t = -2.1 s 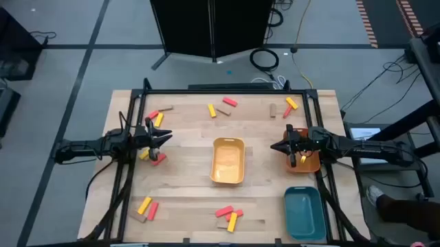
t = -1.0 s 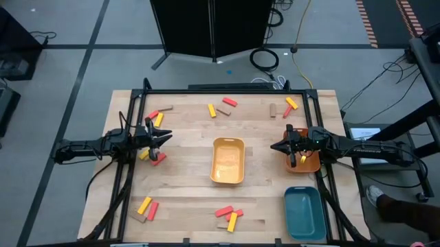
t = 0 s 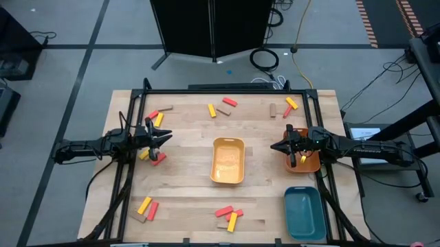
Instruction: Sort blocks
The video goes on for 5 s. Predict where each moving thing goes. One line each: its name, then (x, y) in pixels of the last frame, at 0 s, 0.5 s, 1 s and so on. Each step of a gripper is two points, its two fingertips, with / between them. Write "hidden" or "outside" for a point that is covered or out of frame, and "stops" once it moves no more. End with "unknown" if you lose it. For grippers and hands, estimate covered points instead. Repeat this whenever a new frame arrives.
robot's left gripper: (173, 133)/(173, 136) (173, 133)/(173, 136) (173, 133)/(173, 136) (173, 133)/(173, 136) (172, 133)/(172, 135) (175, 136)/(176, 139) (183, 140)/(184, 143) (192, 154)/(192, 158) (196, 157)/(196, 162) (199, 151)/(200, 160) (199, 151)/(200, 160)
robot's right gripper: (270, 147)/(270, 147) (270, 147)/(270, 147) (270, 147)/(270, 147) (270, 147)/(270, 147) (270, 142)/(270, 142) (271, 137)/(271, 135) (251, 154)/(250, 146) (232, 191)/(227, 184) (234, 215)/(228, 210) (236, 226)/(229, 222) (234, 227)/(228, 223)

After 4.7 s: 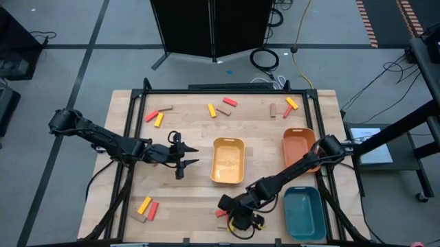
yellow block: (232, 222) (232, 222) (232, 222) (231, 221) (228, 218) (221, 204) (219, 182) (225, 162) (228, 162) stops
robot's left gripper: (199, 151)/(200, 160) (199, 151)/(200, 160) (199, 151)/(199, 160) (199, 151)/(199, 160) (199, 151)/(199, 160) (199, 150)/(199, 158) (192, 148)/(193, 157) (191, 143)/(192, 152) (190, 138)/(192, 146) (191, 132)/(192, 140) (192, 129)/(193, 137)
robot's right gripper: (236, 227)/(229, 223) (234, 227)/(228, 223) (234, 224)/(227, 220) (235, 222)/(229, 219) (233, 220)/(228, 217) (227, 214)/(222, 211) (230, 176)/(227, 172) (230, 156)/(228, 151) (234, 155)/(232, 148) (253, 105)/(254, 100) (281, 95)/(285, 92)

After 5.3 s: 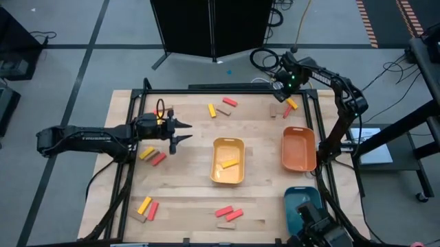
robot's right gripper: (284, 97)/(287, 94) (285, 99)/(291, 95) (272, 97)/(278, 92) (227, 97)/(233, 92) (213, 112)/(220, 109) (206, 119)/(213, 115) (205, 113)/(212, 109) (208, 116)/(215, 114) (208, 117)/(216, 116) stops

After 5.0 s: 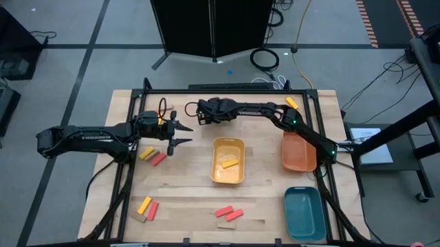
robot's left gripper: (193, 131)/(192, 139) (193, 131)/(192, 140) (193, 131)/(192, 140) (191, 132)/(190, 141) (190, 131)/(189, 140) (190, 129)/(190, 138) (189, 122)/(190, 130) (188, 121)/(190, 129) (188, 122)/(189, 131) (186, 122)/(187, 130) (188, 117)/(189, 126)
robot's right gripper: (210, 118)/(218, 116) (213, 118)/(217, 117) (207, 120)/(211, 119) (216, 126)/(220, 123) (227, 152)/(231, 149) (228, 161)/(231, 157) (229, 159)/(233, 153) (234, 126)/(240, 117) (261, 79)/(268, 73) (291, 93)/(298, 88) (289, 101)/(296, 98)

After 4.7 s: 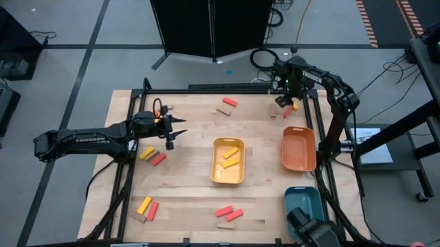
yellow block: (159, 119) hidden (159, 119) hidden hidden hidden (159, 120) hidden (209, 131) (212, 132) (213, 132)
robot's left gripper: (187, 121)/(188, 129) (188, 116)/(190, 125) (173, 113)/(177, 119) (153, 116)/(160, 120) (155, 118)/(162, 121) (156, 119)/(163, 122) (161, 121)/(164, 122) (187, 120)/(189, 122) (212, 129)/(212, 133) stops
robot's right gripper: (292, 105)/(299, 101) (288, 101)/(294, 97) (272, 92)/(279, 87) (258, 117)/(262, 110) (257, 126)/(259, 117) (258, 132)/(260, 123) (257, 135)/(258, 126) (244, 140)/(245, 131) (224, 134)/(225, 124) (220, 137)/(221, 121) (212, 139)/(213, 121)

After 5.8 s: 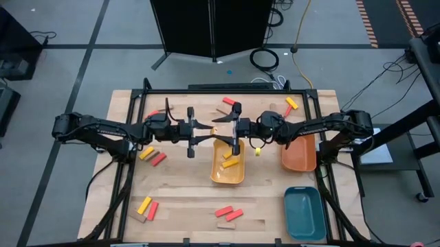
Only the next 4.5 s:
yellow block: (213, 132) (214, 130) (214, 129) (224, 143) (229, 154) (231, 161) (232, 168) (233, 173) stops
robot's left gripper: (215, 129)/(215, 135) (215, 127)/(215, 133) (211, 121)/(213, 132) (175, 134)/(178, 144) (162, 164)/(166, 171) (150, 192)/(156, 198) (142, 204)/(150, 211) (142, 202)/(149, 209) (140, 201)/(146, 207) (142, 203)/(146, 207)
robot's right gripper: (211, 134)/(212, 120) (211, 131)/(212, 124) (212, 129)/(212, 123) (221, 146)/(221, 142) (225, 159)/(224, 152) (226, 160)/(225, 148) (221, 158)/(219, 146) stops

